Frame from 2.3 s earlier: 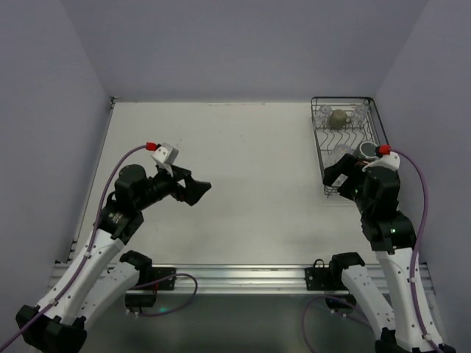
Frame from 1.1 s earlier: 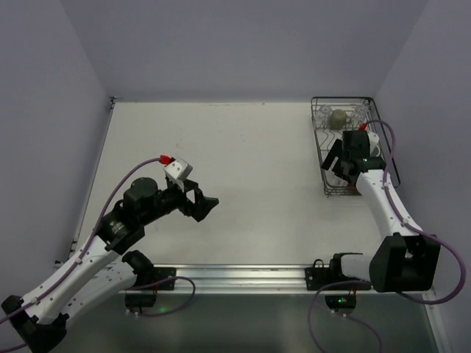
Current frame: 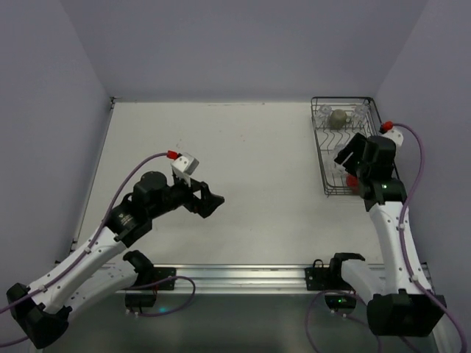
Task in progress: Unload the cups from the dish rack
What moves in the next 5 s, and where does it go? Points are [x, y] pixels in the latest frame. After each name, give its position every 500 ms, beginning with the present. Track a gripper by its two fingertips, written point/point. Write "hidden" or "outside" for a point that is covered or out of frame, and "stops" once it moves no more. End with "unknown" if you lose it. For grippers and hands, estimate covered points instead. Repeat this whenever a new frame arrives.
large clear tumbler: [337, 164] [306, 170] [272, 178] [232, 154] [192, 163] [184, 171] [184, 171] hidden hidden hidden [184, 171]
large clear tumbler: [340, 157] [340, 157] [340, 157] [340, 157] [340, 157] [340, 157] hidden [340, 157] [340, 157] [330, 149] [297, 156]
robot's left gripper: [204, 185]/[223, 199] [242, 183]/[249, 189] [257, 186]/[258, 188] [250, 162]/[250, 162] [198, 169]/[198, 169] [184, 169]/[199, 174] [187, 138]/[215, 144] [199, 174]/[219, 189] [204, 178]/[223, 195] [205, 179]/[224, 195] [235, 171]/[246, 181]
robot's right gripper: [341, 153]/[359, 164] [295, 166]/[302, 169] [275, 179]/[277, 181] [268, 183]/[276, 186] [275, 194]/[291, 196] [277, 196]/[295, 198] [293, 167]/[311, 171] [330, 145]/[352, 156] [332, 147]/[353, 158] [335, 147]/[353, 155] [300, 153]/[311, 158]

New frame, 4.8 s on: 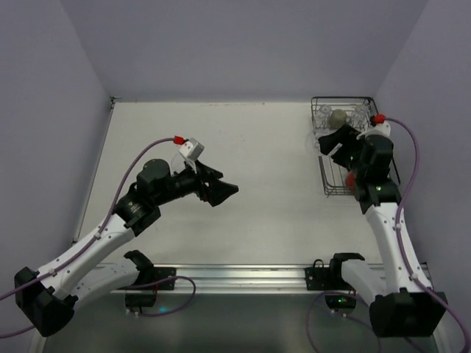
large clear tumbler: [321, 143] [283, 164] [262, 176] hidden hidden [178, 157] [182, 161] [182, 163] hidden hidden hidden
robot's left gripper: [223, 175]/[237, 188] [251, 176]/[258, 182] [259, 179]/[259, 179] [222, 134]/[223, 134] [181, 159]/[183, 159] [186, 158]/[187, 158] [189, 161]/[190, 162] [183, 162]/[198, 166] [188, 139]/[216, 146] [200, 178]/[219, 195] [205, 186]/[222, 207]
robot's right gripper: [321, 139]/[337, 148] [282, 172]/[287, 174] [267, 177]/[269, 179] [269, 183]/[277, 183] [272, 191]/[286, 191] [271, 192]/[286, 193] [271, 195]/[286, 196] [273, 192]/[288, 194] [307, 164]/[330, 172] [353, 158]/[376, 175] [355, 165]/[379, 179]

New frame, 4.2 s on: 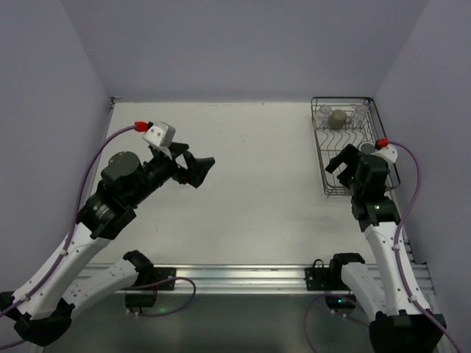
red mug: hidden hidden [358, 176] [357, 167] [311, 163] [280, 172] [264, 173] hidden [216, 171] stops
robot's left gripper: [190, 146]/[214, 159] [203, 183]/[221, 202] [205, 186]/[222, 207] [208, 187]/[225, 207] [233, 183]/[248, 198] [256, 179]/[268, 186] [267, 178]/[267, 178] [250, 166]/[252, 166] [226, 181]/[227, 182] [216, 170]/[233, 178] [206, 133]/[232, 147]
robot's right gripper: [332, 160]/[355, 174] [357, 158]/[380, 175] [352, 167]/[375, 182] [353, 159]/[374, 173] [314, 154]/[328, 165] [282, 169]/[286, 175] [273, 171]/[274, 177] [282, 173]/[294, 176] [287, 187]/[304, 191] [292, 187]/[311, 192] [320, 153]/[341, 164]

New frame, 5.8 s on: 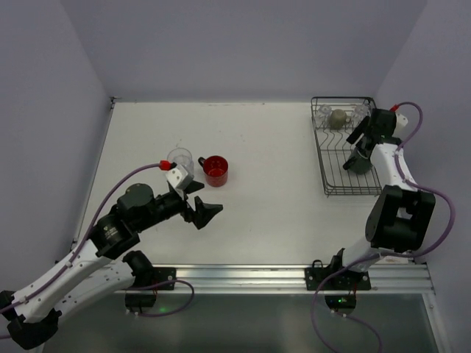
dark grey mug: [361, 160] [353, 157] [343, 152] [330, 150] [284, 178] [268, 182] [258, 178] [249, 174] [246, 172] stops
robot's left gripper: [205, 185]/[222, 206] [206, 185]/[224, 206] [208, 186]/[226, 206] [229, 182]/[244, 197] [251, 177]/[264, 184] [264, 177]/[264, 177] [266, 165]/[266, 165] [257, 175]/[257, 176] [247, 170]/[259, 176] [246, 141]/[268, 152] [215, 159]/[237, 175]
robot's right gripper: [356, 143]/[378, 158] [355, 145]/[376, 159] [352, 145]/[371, 159] [330, 143]/[345, 157] [285, 173]/[290, 177] [275, 181]/[275, 183] [281, 175]/[289, 177] [302, 182]/[320, 185] [303, 181]/[323, 186] [325, 141]/[343, 148] [331, 110]/[341, 114]

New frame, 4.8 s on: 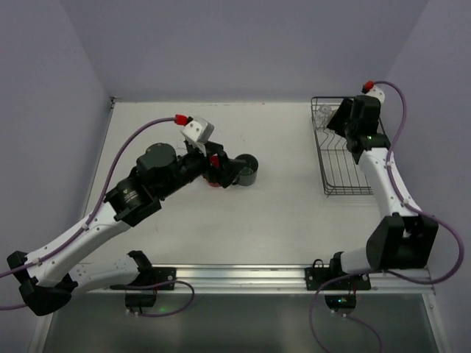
small clear glass: [323, 115] [323, 115] [323, 115] [323, 115] [326, 103] [269, 174] [263, 175] [250, 178] [226, 188] hidden hidden
robot's left gripper: [224, 146]/[246, 162] [210, 165]/[232, 181] [211, 166]/[233, 182] [212, 167]/[233, 182] [225, 163]/[245, 177] [244, 181]/[256, 188] [255, 185]/[265, 189] [258, 181]/[258, 182] [220, 202]/[220, 202] [205, 219]/[212, 222] [202, 202]/[225, 214]
robot's right gripper: [333, 121]/[346, 126] [326, 96]/[340, 102] [319, 104]/[333, 109] [321, 108]/[331, 112] [332, 93]/[344, 98] [275, 171]/[279, 174] [273, 172]/[274, 174] [266, 175]/[265, 178] [274, 181]/[285, 180] [280, 187]/[297, 188] [284, 182]/[303, 184]

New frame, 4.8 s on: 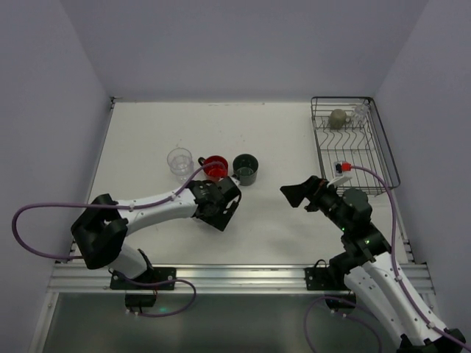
robot's left gripper: [199, 213]/[219, 224] [204, 173]/[230, 185] [198, 178]/[222, 194] [202, 180]/[225, 196] [202, 177]/[224, 193] [201, 177]/[224, 193] [201, 178]/[224, 194] [208, 178]/[230, 194] [211, 175]/[233, 191] [212, 175]/[234, 191] [218, 176]/[239, 191]
robot's right gripper: [282, 187]/[299, 188] [306, 143]/[327, 151] [334, 99]/[354, 109] [333, 100]/[350, 106] [330, 110]/[347, 116] [333, 113]/[347, 118] [335, 113]/[348, 118] [343, 90]/[354, 95] [330, 115]/[347, 122] [333, 119]/[345, 124] [341, 94]/[352, 98]

